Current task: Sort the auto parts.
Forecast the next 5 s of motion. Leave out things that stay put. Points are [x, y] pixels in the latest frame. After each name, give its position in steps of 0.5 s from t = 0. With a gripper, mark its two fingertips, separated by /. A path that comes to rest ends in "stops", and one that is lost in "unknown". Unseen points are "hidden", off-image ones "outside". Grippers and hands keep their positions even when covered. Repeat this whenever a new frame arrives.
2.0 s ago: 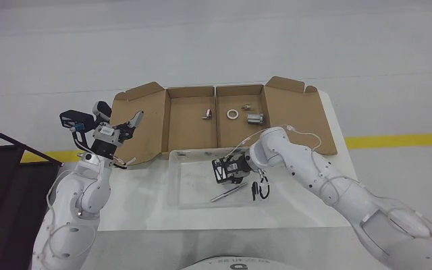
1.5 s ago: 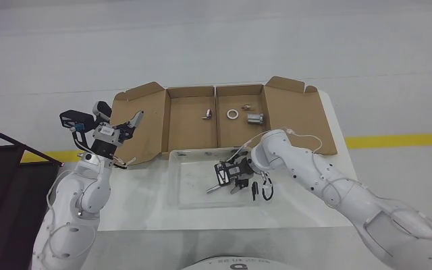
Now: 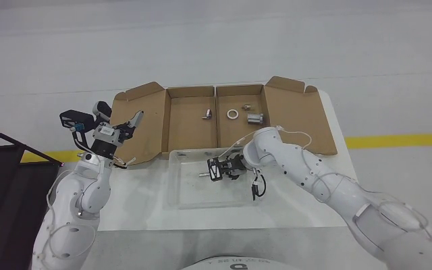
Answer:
silver metal rod: [219, 173] [214, 174] [211, 174] [209, 174] [207, 174] [204, 176] [202, 175] [200, 173] [200, 173] [200, 173] [203, 159]
robot's left gripper: [101, 103]/[143, 113] [101, 103]/[143, 113] [101, 103]/[143, 113] [101, 103]/[143, 113] [101, 103]/[143, 113] [101, 103]/[143, 113] [101, 103]/[143, 113] [101, 103]/[143, 113] [101, 103]/[143, 113] [125, 113]/[147, 126] [133, 113]/[151, 128]
robot's right gripper: [220, 175]/[220, 174] [218, 175]/[218, 174] [212, 176]/[211, 175] [211, 176]/[211, 175] [211, 176]/[211, 175] [208, 179]/[208, 178] [204, 172]/[204, 172] [204, 174]/[204, 173] [204, 174]/[204, 173] [204, 174]/[204, 173] [204, 168]/[203, 168]

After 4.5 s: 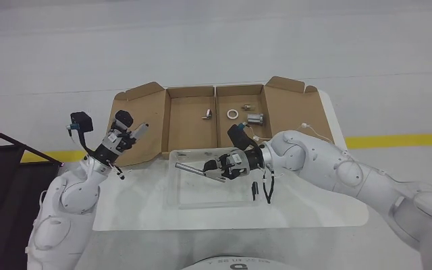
silver metal rod: [200, 173] [203, 159] [205, 145] [216, 120] [225, 101] [227, 99] [227, 99] [223, 101] [218, 106] stops
robot's left gripper: [125, 113]/[147, 126] [133, 113]/[151, 128] [133, 113]/[151, 128] [133, 113]/[151, 128] [133, 113]/[151, 128] [134, 113]/[151, 128] [175, 137]/[174, 155] [178, 141]/[169, 156] [178, 141]/[169, 156] [182, 131]/[170, 148] [194, 116]/[187, 124]
robot's right gripper: [204, 174]/[204, 173] [204, 168]/[203, 168] [207, 149]/[207, 148] [220, 118]/[220, 118] [231, 100]/[230, 101] [233, 99]/[232, 99] [233, 99]/[232, 99] [229, 100]/[229, 100] [222, 105]/[221, 106] stops

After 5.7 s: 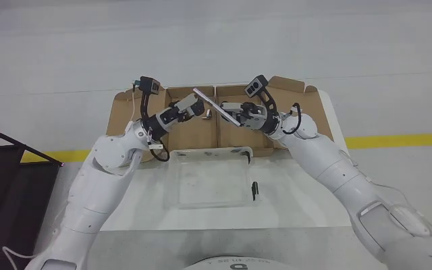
silver metal rod: [217, 107] [217, 107] [217, 107] [216, 113] [223, 164] [224, 202] [222, 203] [224, 198] stops
robot's left gripper: [201, 102]/[194, 97] [204, 101]/[200, 92] [210, 99]/[208, 92] [212, 97]/[211, 92] [213, 95]/[213, 94] [209, 96]/[209, 96] [176, 106]/[174, 104] [161, 111]/[149, 107] [155, 112]/[143, 111] [175, 135]/[178, 142] [183, 149]/[194, 165]
robot's right gripper: [222, 105]/[221, 105] [222, 105]/[221, 105] [222, 105]/[221, 105] [222, 105]/[221, 105] [222, 105]/[221, 105] [222, 105]/[221, 105] [235, 95]/[215, 115] [225, 111]/[211, 130] [219, 127]/[214, 136] [211, 155]/[214, 148] [263, 136]/[247, 132]

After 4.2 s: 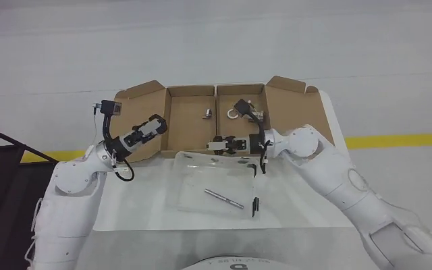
silver metal rod: [224, 198] [224, 198] [224, 198] [224, 198] [225, 197] [225, 197] [225, 197] [224, 196] [222, 192] [219, 188] [216, 183]
robot's left gripper: [164, 120]/[158, 122] [182, 148]/[192, 162] [183, 149]/[194, 165] [191, 143]/[216, 173] [201, 153]/[220, 189] [222, 164]/[229, 204] [225, 171]/[228, 210] [226, 183]/[226, 203] [226, 190]/[226, 191] [226, 189]/[226, 189] [211, 178]/[212, 179]
robot's right gripper: [210, 146]/[213, 144] [237, 142]/[231, 138] [268, 137]/[248, 132] stops

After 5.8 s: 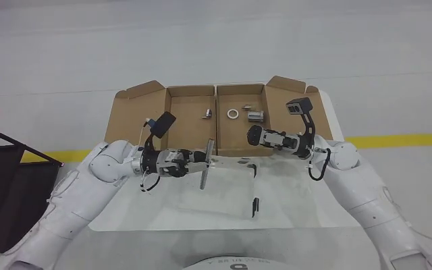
silver metal rod: [207, 164] [198, 153] [198, 148] [134, 123] [155, 122] [175, 121] [191, 120] [187, 113] [176, 106] [181, 113] [185, 117]
robot's left gripper: [210, 162]/[209, 163] [202, 152]/[201, 152] [200, 146]/[200, 146] [138, 118]/[137, 117] [147, 107]/[146, 107] [195, 123]/[195, 123] [192, 114]/[192, 114] [191, 112]/[191, 112] [175, 101]/[175, 101] [186, 110]/[186, 110] [185, 117]/[186, 117]

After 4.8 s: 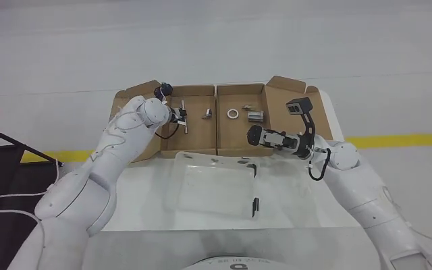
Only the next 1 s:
robot's left gripper: [185, 116]/[186, 116] [177, 118]/[195, 115] [188, 97]/[204, 97]

